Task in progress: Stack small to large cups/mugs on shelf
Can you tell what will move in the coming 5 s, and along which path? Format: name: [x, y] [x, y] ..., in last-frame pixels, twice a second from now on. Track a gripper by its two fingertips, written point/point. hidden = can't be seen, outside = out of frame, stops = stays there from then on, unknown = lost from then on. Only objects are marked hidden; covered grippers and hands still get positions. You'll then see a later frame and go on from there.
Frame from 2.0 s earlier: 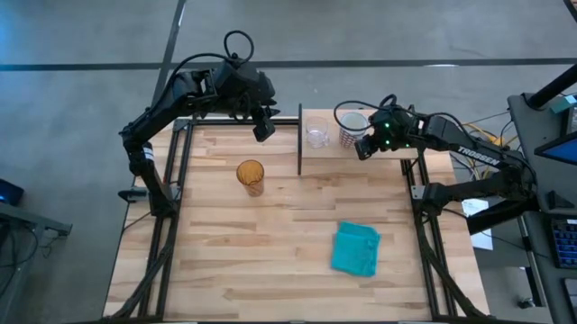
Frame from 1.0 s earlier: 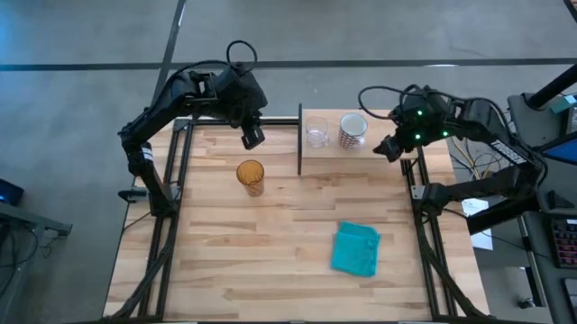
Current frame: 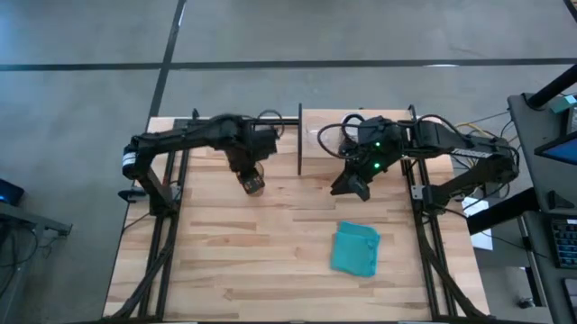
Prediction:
tall amber cup: [251, 177] [251, 177] hidden hidden hidden [307, 208] [312, 200] [310, 199] stops
robot's left gripper: [247, 172]/[250, 177] [253, 181]/[256, 186] [254, 179]/[256, 184] [255, 177]/[258, 183] [272, 186]/[272, 186] [297, 215]/[297, 215] [303, 207]/[303, 207] [299, 213]/[299, 213] [300, 206]/[300, 206] stops
robot's right gripper: [332, 193]/[332, 188] [334, 191]/[334, 186] [335, 191]/[335, 186] [335, 191]/[335, 186] [347, 196]/[347, 190] [354, 194]/[351, 186] [333, 198]/[330, 189] [334, 198]/[330, 188] [346, 189]/[343, 178] stops

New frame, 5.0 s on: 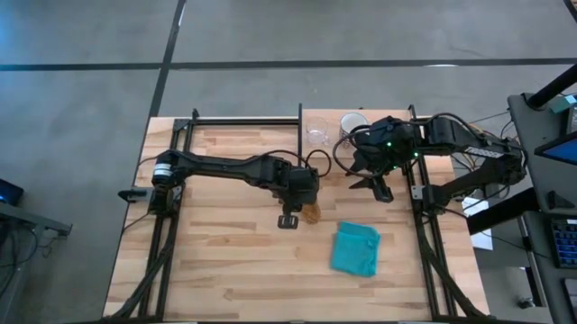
robot's left gripper: [301, 207]/[301, 208] [306, 205]/[305, 209] [312, 204]/[312, 208] [315, 204]/[314, 209] [313, 205]/[313, 209] [310, 206]/[310, 210] [299, 200]/[299, 204] [274, 177]/[275, 181] stops
robot's right gripper: [350, 188]/[346, 177] [350, 188]/[346, 177] [350, 188]/[346, 177] [352, 192]/[348, 182] [342, 206]/[337, 196] [339, 209]/[334, 200] [338, 202]/[333, 192] [326, 203]/[320, 194] [322, 210]/[316, 202] [325, 197]/[325, 197] [363, 177]/[363, 177]

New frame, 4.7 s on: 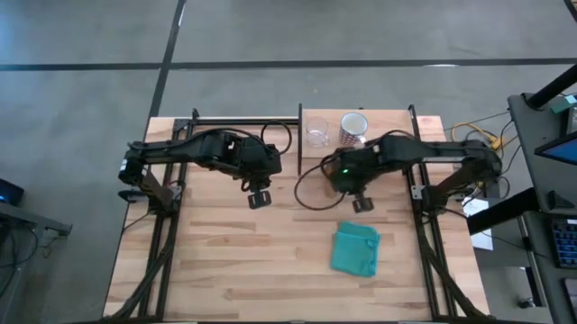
tall amber cup: hidden hidden [377, 157] [382, 151] [391, 139] [398, 126] [397, 125] stops
robot's left gripper: [270, 175]/[271, 180] [269, 175]/[270, 179] [269, 174]/[270, 179] [269, 174]/[270, 179] [269, 174]/[270, 179] [269, 174]/[270, 179] [269, 174]/[270, 178] [269, 174]/[270, 178] [264, 158]/[265, 162] [251, 147]/[253, 151] [237, 130]/[239, 134]
robot's right gripper: [339, 190]/[339, 190] [366, 168]/[366, 168] [375, 168]/[375, 168] [380, 161]/[380, 161] [390, 141]/[390, 141] [394, 133]/[394, 133] [391, 134]/[393, 132] [396, 127]/[399, 122] [396, 116]/[399, 111] [423, 102]/[426, 99] [434, 131]/[434, 126]

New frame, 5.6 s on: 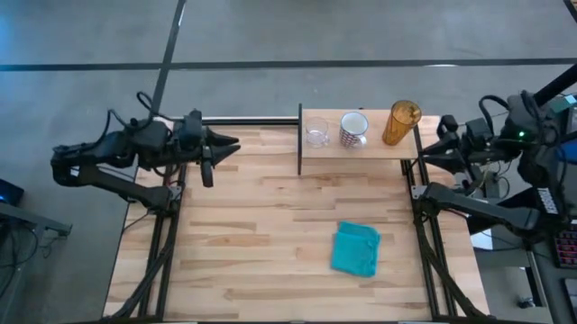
robot's left gripper: [239, 138]/[240, 142] [232, 141]/[233, 146] [229, 150]/[230, 154] [225, 155]/[226, 159] [227, 167]/[227, 171] [225, 173]/[225, 176] [225, 179]/[226, 182] [224, 177]/[225, 180] [229, 182]/[230, 185] [233, 187]/[233, 190] [233, 186]/[234, 189]
robot's right gripper: [420, 157]/[417, 152] [404, 168]/[401, 164] [397, 183]/[393, 179] [383, 205]/[379, 201] [375, 215]/[372, 211] [368, 212]/[365, 209] [362, 212]/[360, 209] [361, 211]/[359, 208] [361, 211]/[359, 208] [361, 215]/[359, 213] [361, 216]/[359, 213]

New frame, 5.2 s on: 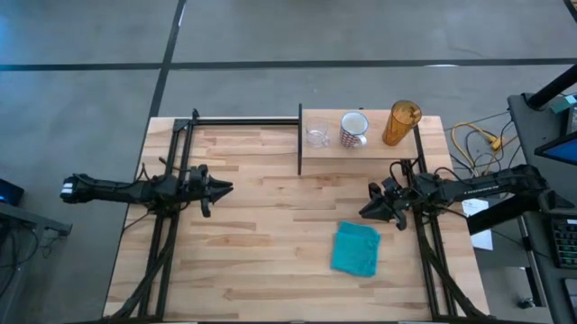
robot's right gripper: [361, 216]/[359, 213] [375, 209]/[372, 207] [382, 216]/[379, 213] [378, 217]/[375, 214] [374, 219]/[371, 216] stops

